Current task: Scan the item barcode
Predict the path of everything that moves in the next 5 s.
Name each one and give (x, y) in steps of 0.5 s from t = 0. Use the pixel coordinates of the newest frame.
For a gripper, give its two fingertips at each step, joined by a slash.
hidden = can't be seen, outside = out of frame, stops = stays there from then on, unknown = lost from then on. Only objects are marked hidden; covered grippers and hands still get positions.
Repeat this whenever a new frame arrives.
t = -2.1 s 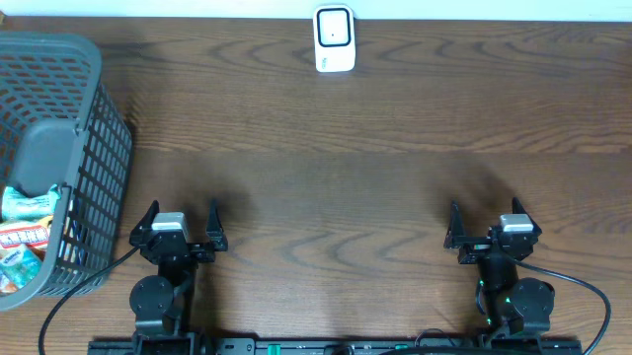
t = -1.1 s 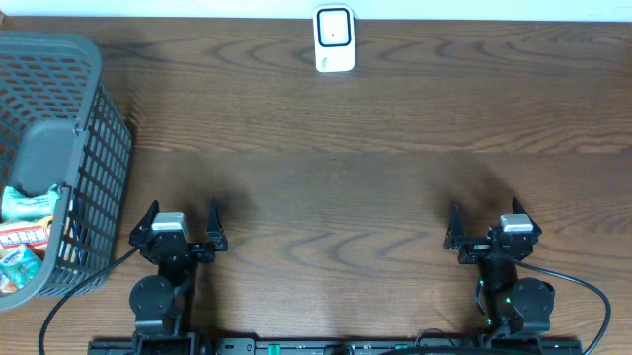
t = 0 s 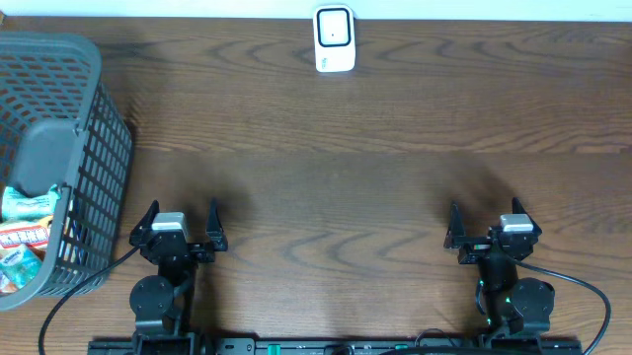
yellow snack bag with blue edges: (30, 238) (30, 238) (30, 238) (30, 238) (30, 238) (30, 238) (30, 238) hidden (31, 170) (88, 90) (286, 103)
robot's left gripper: (158, 201)/(212, 201) (170, 191)/(223, 196) (130, 146)/(198, 156) (94, 91)/(157, 75) outside outside/(19, 191) (23, 240)/(37, 206) (36, 233)/(42, 221) outside (95, 56)/(97, 53) (285, 101)/(289, 100)

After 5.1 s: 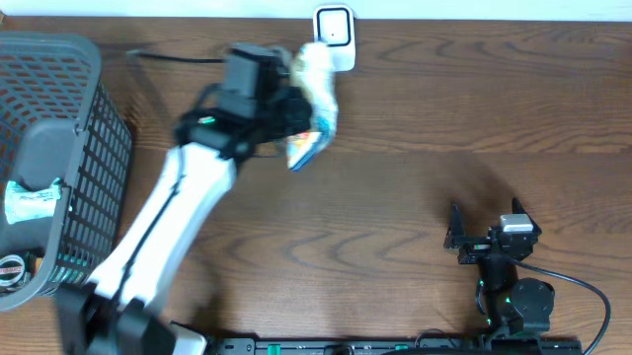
yellow snack bag with blue edges: (313, 105) (366, 138) (387, 160) stops
long light teal packet: (33, 201) (33, 201) (33, 201) (33, 201) (33, 201) hidden hidden (134, 99) (336, 138) (345, 167) (344, 166)
robot's left gripper: (308, 106)/(311, 106) (362, 141)/(382, 140) (236, 43)/(263, 37) outside (15, 216)/(34, 171) (37, 210)/(53, 184) outside (165, 73)/(172, 64) (332, 142)/(348, 141) (317, 132)/(351, 134) (31, 110)/(76, 77)

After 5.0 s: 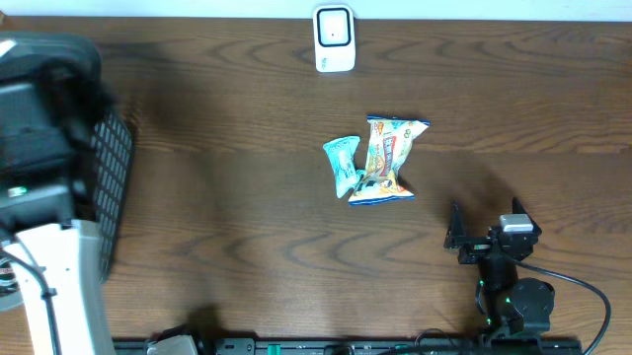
small teal tissue pack: hidden hidden hidden hidden hidden (287, 72) (312, 107) (314, 131) stops
robot's left gripper: (31, 110)/(76, 77) outside/(7, 192) (56, 273)/(74, 239) (62, 261)/(66, 253) outside (191, 45)/(194, 43) (328, 106)/(332, 106) (293, 115)/(325, 116) (100, 51)/(155, 29) outside outside/(5, 211)

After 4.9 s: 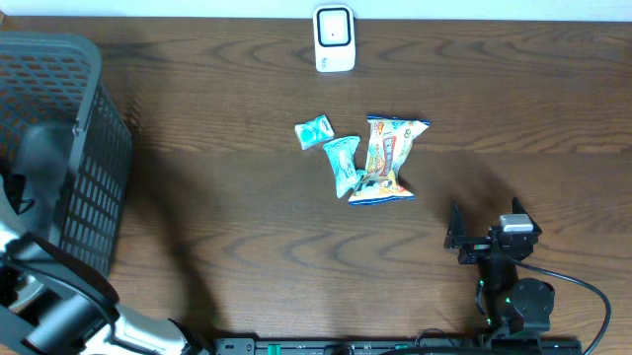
robot's left gripper: outside/(2, 207) outside/(8, 232) outside/(9, 242) (16, 273)/(26, 235) (49, 234)/(66, 199) (24, 242)/(46, 206) (6, 266)/(18, 225) outside (2, 262)/(22, 219) (3, 257)/(21, 218) (10, 248)/(14, 240)

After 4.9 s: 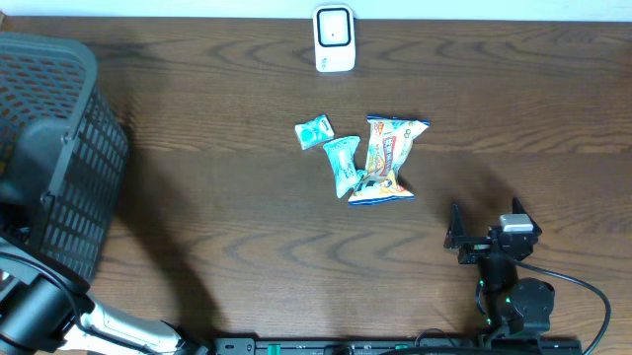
small orange tissue pack: hidden hidden hidden (149, 31) (287, 59) (313, 86) (340, 114) (346, 119) stops
robot's left gripper: (6, 252)/(14, 233) (18, 244)/(19, 241) outside (158, 31)/(159, 30) (337, 84)/(340, 84) (338, 110)/(356, 113) (307, 61)/(330, 63) outside/(42, 42) outside outside outside

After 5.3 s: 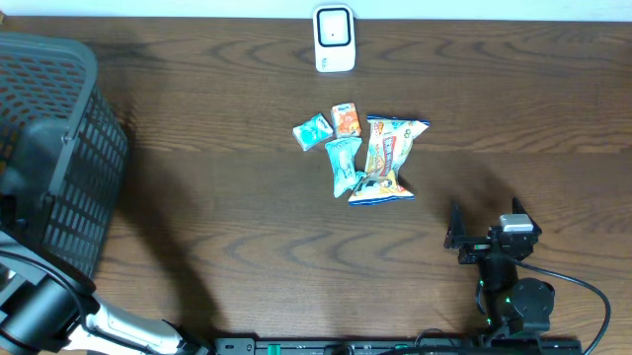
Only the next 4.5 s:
dark green box with white ring logo: hidden hidden hidden hidden hidden hidden (243, 46) hidden hidden (278, 137)
robot's left gripper: outside outside/(0, 239) outside/(2, 236) outside/(5, 242) outside (13, 76)/(18, 45) (244, 75)/(268, 60) (264, 127)/(291, 121) (239, 115)/(285, 103) (156, 150)/(207, 126)

